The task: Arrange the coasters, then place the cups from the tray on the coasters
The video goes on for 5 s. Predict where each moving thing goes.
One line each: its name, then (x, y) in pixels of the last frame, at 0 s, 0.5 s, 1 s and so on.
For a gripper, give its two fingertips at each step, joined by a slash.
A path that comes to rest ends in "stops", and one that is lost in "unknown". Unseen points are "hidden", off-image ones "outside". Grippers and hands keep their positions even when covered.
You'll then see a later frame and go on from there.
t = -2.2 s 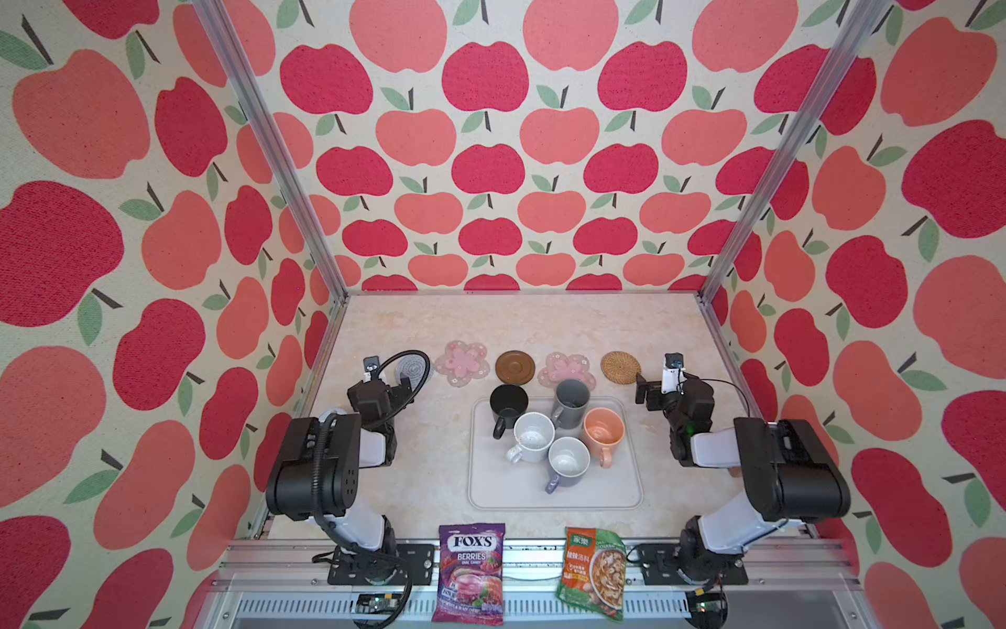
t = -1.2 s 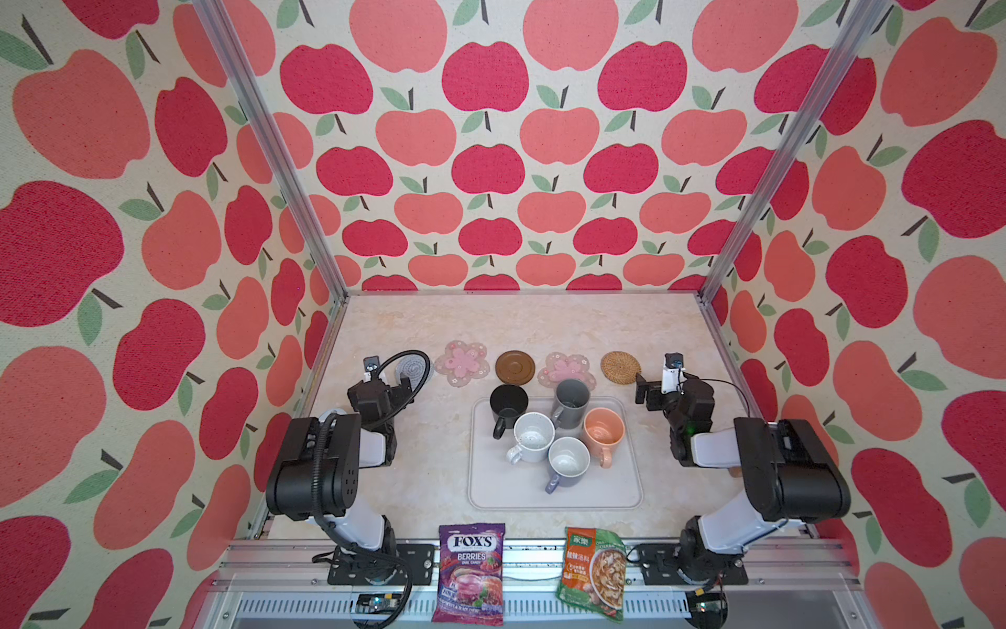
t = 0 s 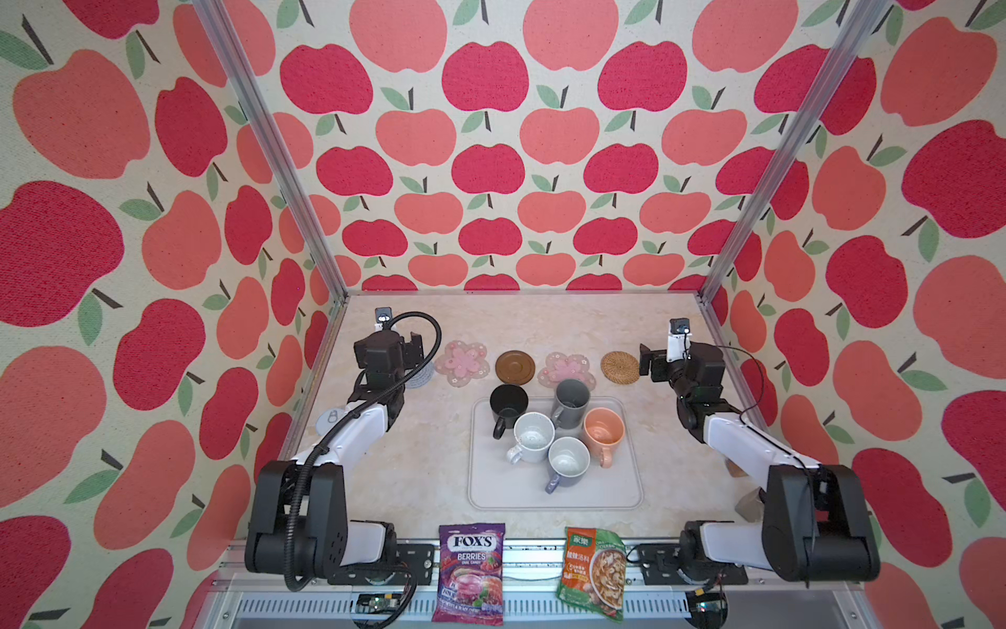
pink flower coaster: (462, 362) (462, 362) (462, 362) (462, 362) (462, 362) (462, 362) (465, 361) (470, 358) (473, 357) (475, 353) (478, 346)
left gripper: (385, 335)/(417, 333) (405, 322)/(435, 321) (397, 324)/(425, 327) (393, 330)/(420, 341) (437, 353)/(449, 372) (451, 356)/(459, 377) (450, 347)/(460, 367) (454, 338)/(467, 357) (453, 335)/(467, 354) (456, 330)/(471, 348) (461, 322)/(476, 338)
right gripper: (641, 346)/(670, 346) (635, 336)/(660, 333) (631, 343)/(652, 333) (611, 354)/(621, 335) (597, 358)/(601, 335) (578, 352)/(579, 329) (548, 344)/(552, 324) (512, 344)/(522, 327) (497, 340)/(509, 322) stops

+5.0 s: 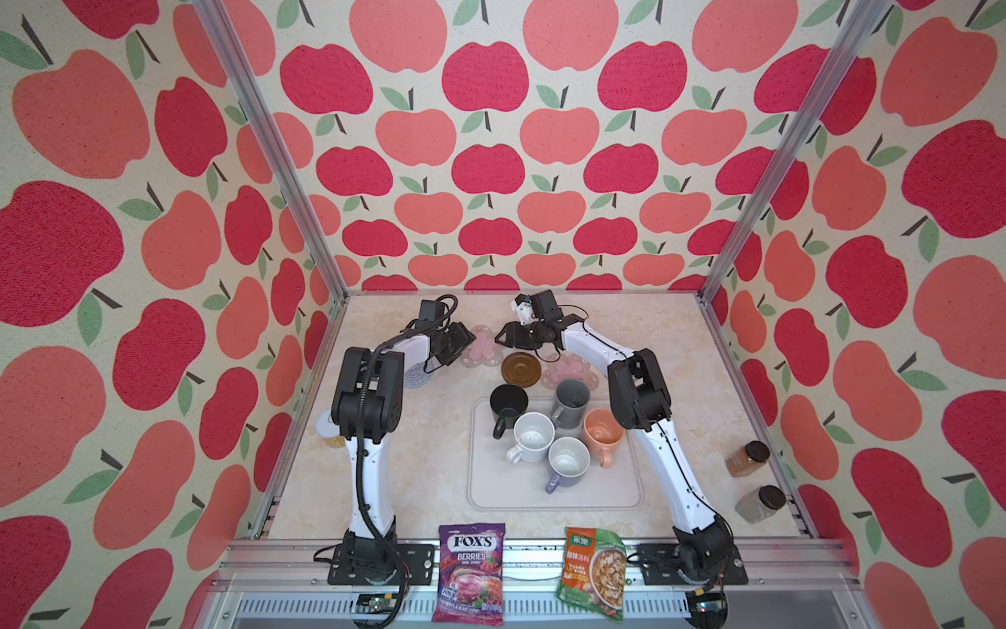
pink flower coaster: (478, 346) (483, 332) stops
left gripper: (461, 322)/(476, 338) (462, 313)/(478, 327) (462, 305)/(479, 319) (452, 314)/(468, 329) (447, 323)/(460, 342) (462, 320)/(474, 342) (490, 314)/(502, 336) (520, 314)/(532, 337) (544, 324)/(555, 348) (546, 331)/(557, 355) (549, 332)/(560, 357)
right gripper: (494, 341)/(508, 322) (495, 326)/(509, 310) (495, 321)/(511, 307) (512, 318)/(529, 304) (541, 324)/(557, 307) (561, 338)/(573, 318) (574, 355)/(584, 333) (583, 365)/(593, 343) (584, 365)/(594, 344) (577, 361)/(588, 341) (568, 359)/(581, 338)

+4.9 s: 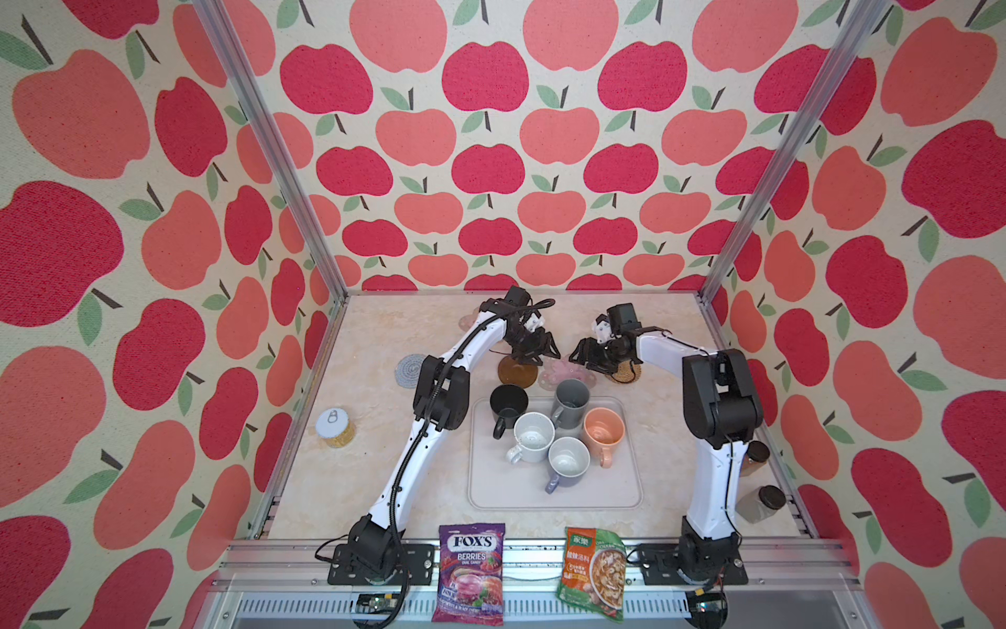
pink flower coaster: (567, 374) (562, 369) (557, 363) (550, 354) (551, 351) (549, 350) (550, 347) (549, 334) (549, 323) stops
left gripper: (550, 333)/(561, 359) (543, 327)/(555, 350) (536, 320)/(549, 342) (529, 313)/(544, 333) (528, 313)/(542, 334) (531, 320)/(543, 342) (534, 322)/(547, 344) (531, 314)/(545, 334) (527, 303)/(543, 320) (526, 300)/(543, 316) (520, 289)/(536, 308)
right gripper: (569, 360)/(582, 340) (564, 353)/(577, 333) (558, 347)/(572, 326) (555, 336)/(569, 318) (561, 334)/(576, 316) (563, 357)/(577, 335) (556, 354)/(569, 332) (553, 337)/(567, 317) (553, 326)/(569, 308) (559, 324)/(575, 307) (577, 322)/(591, 305)

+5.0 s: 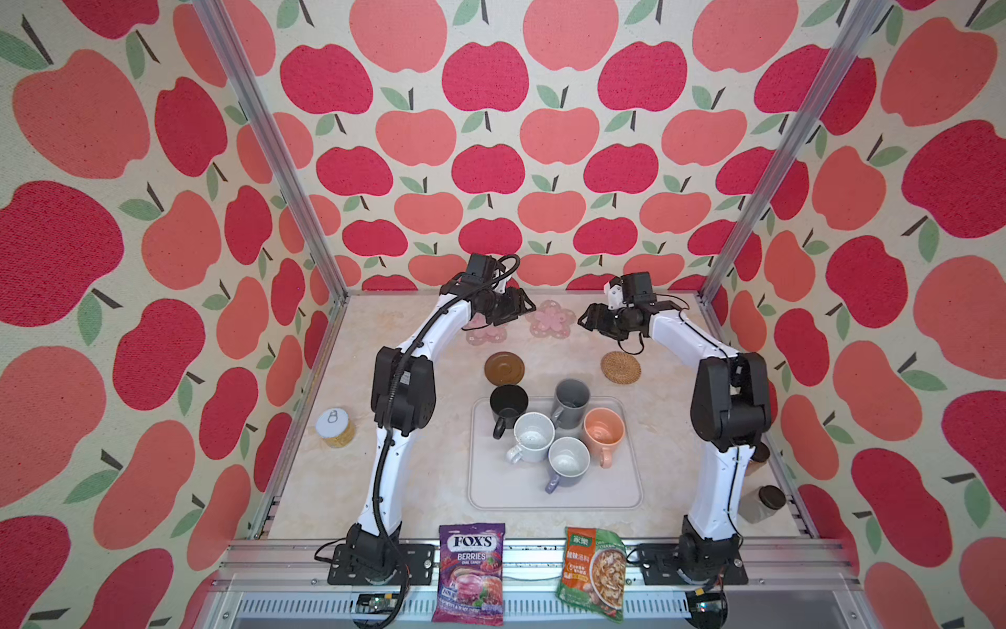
grey round coaster: (413, 371) (413, 371) (413, 371) (413, 371) (417, 370) (432, 363) (443, 357) (449, 359) stops
left gripper: (520, 289)/(536, 308) (486, 322)/(495, 346) (445, 329)/(453, 353) (419, 336)/(431, 359) (422, 340)/(434, 362) (439, 333)/(450, 355) (451, 327)/(461, 349) (458, 329)/(467, 352) (464, 331)/(472, 354) (482, 327)/(489, 352) (500, 333)/(505, 358)
right gripper: (577, 322)/(591, 305) (600, 346)/(608, 324) (609, 355)/(613, 330) stops

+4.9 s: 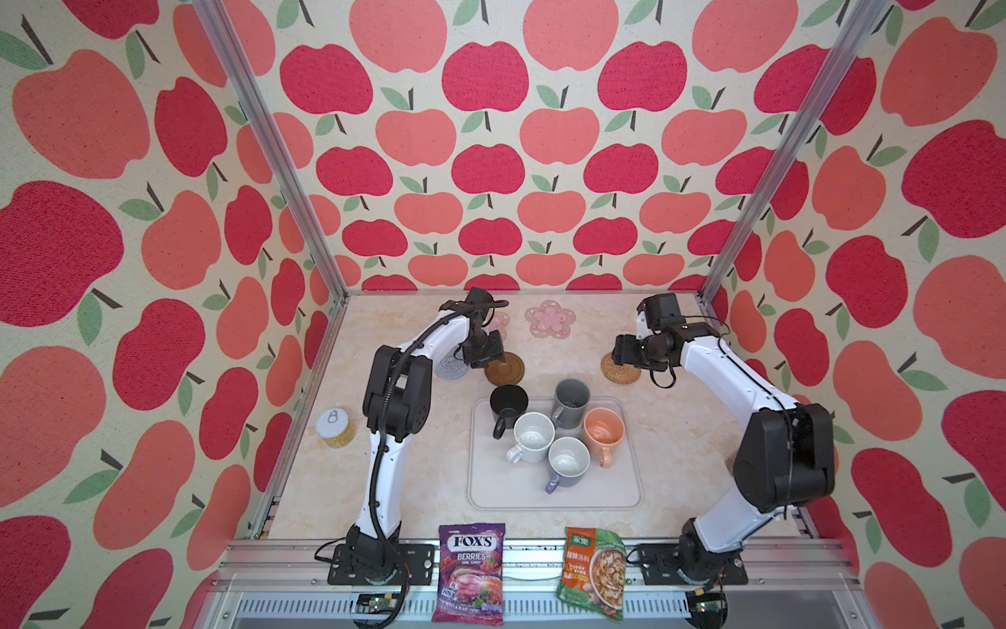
tan woven round coaster: (621, 368) (621, 368) (621, 368) (621, 368) (621, 368) (621, 366) (599, 360) (582, 360) (578, 360) (580, 362) (586, 363)
left gripper: (498, 332)/(503, 357) (509, 337)/(513, 362) (515, 335)/(520, 359) (520, 330)/(525, 354) (495, 292)/(509, 310) (470, 302)/(486, 319) (462, 307)/(479, 324) (457, 310)/(473, 326) (459, 313)/(475, 329) (459, 316)/(475, 333) (462, 318)/(478, 337)
right gripper: (613, 360)/(618, 335) (612, 363)/(616, 338) (610, 365)/(615, 339) (608, 366)/(613, 341) (619, 362)/(624, 337) (619, 365)/(624, 340) (597, 360)/(600, 335) (580, 359)/(583, 333) (575, 359)/(578, 333) (577, 360)/(580, 335) (583, 362)/(586, 337)

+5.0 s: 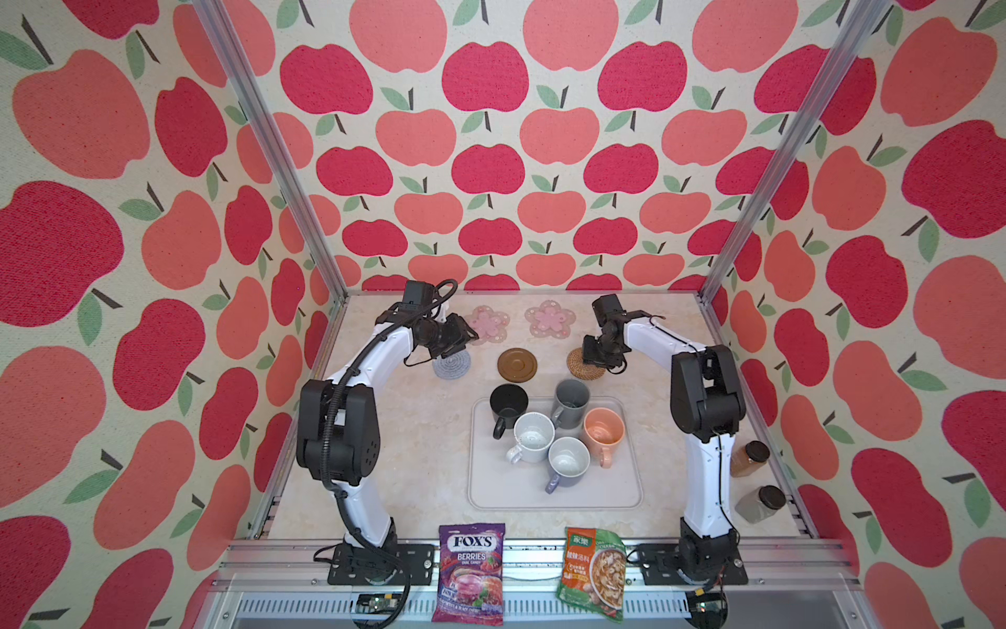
left gripper: (462, 318)/(478, 337) (465, 319)/(480, 340) (468, 322)/(482, 346) (480, 329)/(492, 355) (493, 329)/(504, 353) (503, 329)/(514, 352) (487, 321)/(500, 345) (465, 309)/(477, 333) (457, 318)/(466, 344) (459, 331)/(464, 359) (468, 348)/(472, 377)
right gripper: (583, 362)/(586, 337) (583, 358)/(588, 333) (588, 351)/(592, 327) (589, 349)/(595, 327) (591, 353)/(598, 330) (593, 355)/(600, 332) (591, 355)/(600, 333) (592, 352)/(601, 330) (596, 350)/(603, 328) (601, 365)/(606, 339) (610, 395)/(610, 365)

